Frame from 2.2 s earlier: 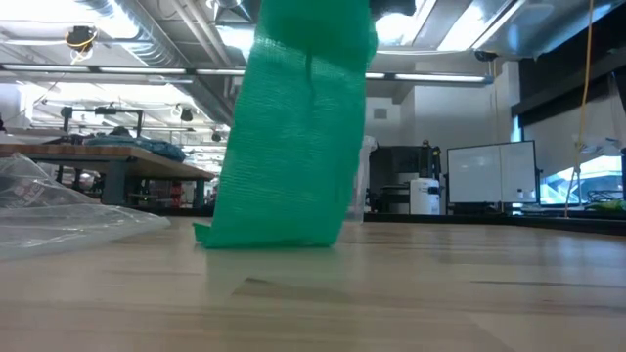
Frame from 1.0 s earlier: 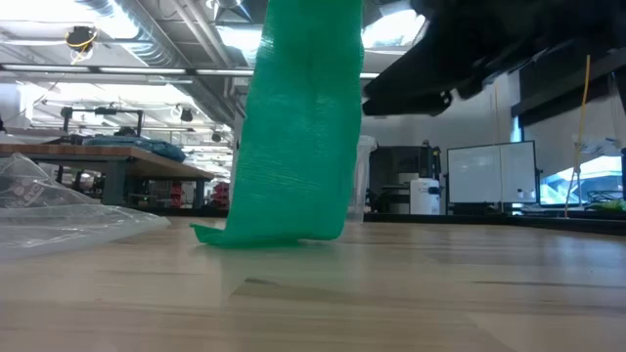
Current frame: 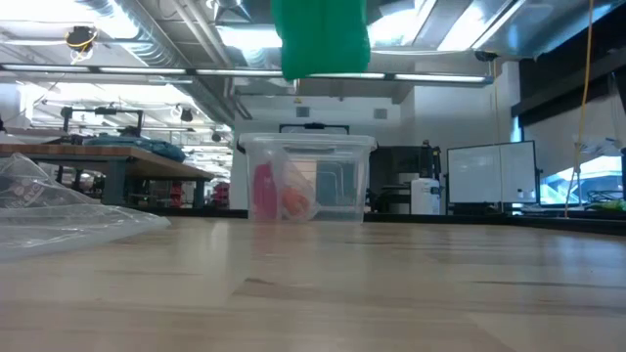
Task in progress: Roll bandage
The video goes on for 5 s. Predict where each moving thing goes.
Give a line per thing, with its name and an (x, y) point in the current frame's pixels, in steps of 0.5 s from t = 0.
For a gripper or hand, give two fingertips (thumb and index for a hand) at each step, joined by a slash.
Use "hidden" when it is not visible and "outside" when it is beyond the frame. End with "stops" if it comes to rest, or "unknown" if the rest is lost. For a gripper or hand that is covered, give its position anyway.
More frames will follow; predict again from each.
green bandage: (322, 23) (342, 15) (353, 22) (353, 42) (337, 56) (300, 93) (293, 133) (303, 132) (317, 125) (319, 123) (312, 123)
hand on the left: outside outside (515, 212)/(518, 219) (441, 206)/(444, 212) (405, 191)/(409, 197) (407, 183)/(412, 188) stops
robot's right gripper: outside outside (348, 11)/(349, 11) (363, 19)/(369, 42) outside/(372, 27) (400, 28)/(409, 58) outside/(382, 0) outside outside outside outside

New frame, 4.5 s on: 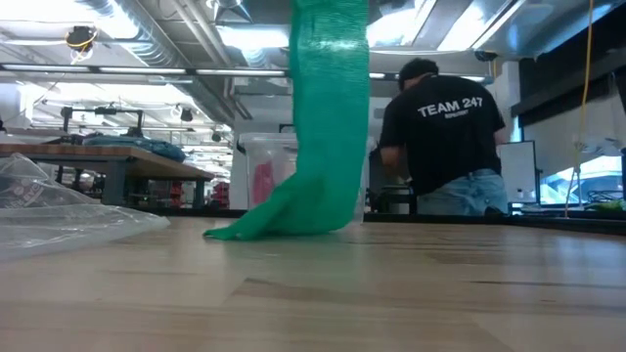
green bandage: (319, 123) (312, 123) (308, 124) (313, 125) (314, 123) (313, 123) (315, 123) (327, 118) (338, 118) (347, 119) (356, 120)
hand on the left: (404, 178)/(408, 184) (407, 179)/(410, 185) (408, 180)/(410, 187) (405, 188)/(404, 195) (399, 207)/(391, 212) (407, 197)/(398, 204) (418, 198)/(410, 209) (434, 178)/(433, 187) (431, 173)/(431, 180) (424, 172)/(422, 179) (417, 172)/(413, 178)
robot's right gripper: outside outside outside outside outside outside outside outside outside (351, 1)/(351, 1) outside

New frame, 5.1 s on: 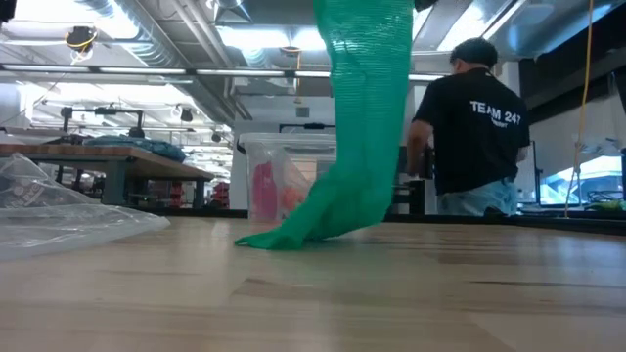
green bandage: (358, 120) (355, 124) (378, 129) (386, 129) (379, 121) (348, 118) (327, 115) (327, 115) (329, 116) (334, 119) (338, 121)
hand on the left: (416, 172)/(411, 178) outside outside outside outside outside outside outside (548, 206)/(542, 214) (534, 201)/(529, 210) (529, 197)/(524, 206)
hand on the right: outside outside outside outside outside outside (588, 210)/(601, 217) (618, 200)/(623, 207) (619, 163)/(624, 166) (620, 176)/(624, 180) (621, 186)/(624, 190)
robot's right gripper: outside outside outside outside outside outside (292, 28)/(304, 41) outside/(327, 12) outside/(352, 25) outside outside

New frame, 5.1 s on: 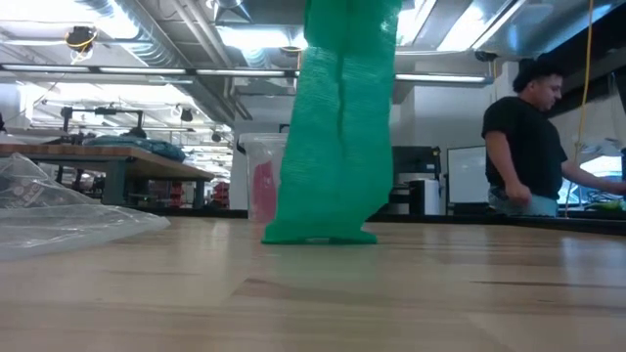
green bandage: (338, 121) (341, 119) (342, 119) (342, 118) (343, 114) (337, 37) (333, 9) (341, 12) (357, 20) (348, 47) (326, 113)
hand on the left: (531, 197)/(525, 205) (536, 199)/(530, 208) (529, 202)/(523, 211) (492, 206)/(484, 215) (497, 206)/(491, 212) (477, 204)/(479, 214) (455, 205)/(460, 216) (426, 204)/(430, 213) (397, 194)/(400, 201) (394, 189)/(396, 197) (379, 189)/(381, 197)
hand on the right: (621, 187)/(624, 192) (599, 208)/(605, 214) (583, 213)/(590, 219) (583, 210)/(591, 218) outside outside outside outside outside outside outside
robot's left gripper: outside outside outside outside outside outside outside outside (292, 14)/(291, 13) (259, 4)/(257, 2) (234, 97)/(233, 96)
robot's right gripper: outside (480, 20)/(484, 48) (458, 112)/(459, 125) (382, 86)/(383, 99) outside outside outside (367, 10)/(375, 11) (407, 39)/(411, 41) (427, 17)/(429, 21) (421, 40)/(416, 56)

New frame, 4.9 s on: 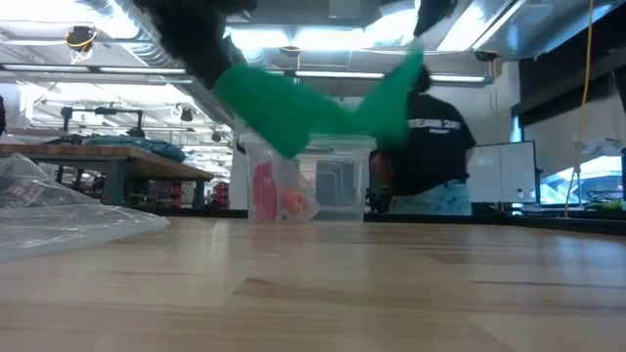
green bandage: (329, 108) (317, 134) (335, 142) (350, 145) (339, 143) (340, 140) (347, 139) (351, 139) (342, 138) (339, 134) (331, 135)
robot's left gripper: (240, 96)/(239, 95) outside outside outside outside outside outside outside outside stops
robot's right gripper: (420, 17)/(417, 37) (430, 92)/(420, 113) outside/(400, 21) outside outside outside outside outside outside/(331, 6) outside (361, 7)/(360, 24)

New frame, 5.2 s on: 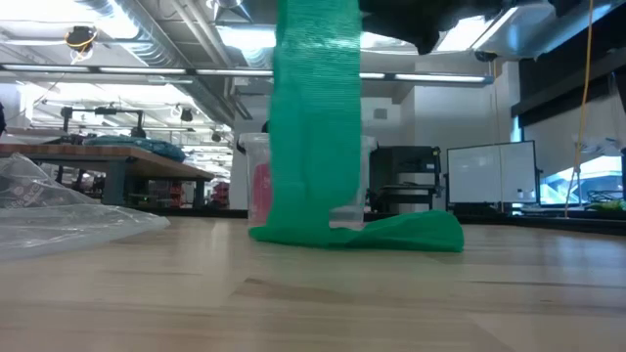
green bandage: (327, 136) (337, 133) (334, 134) (339, 132) (344, 129) (385, 121) (367, 111) (348, 113) (334, 118) (324, 120) (322, 118)
robot's right gripper: (358, 8)/(357, 27) (335, 15)/(336, 34) (324, 33)/(329, 48) (339, 31)/(339, 32) outside outside outside outside (317, 19)/(322, 28) (326, 11)/(332, 31) outside/(345, 4)

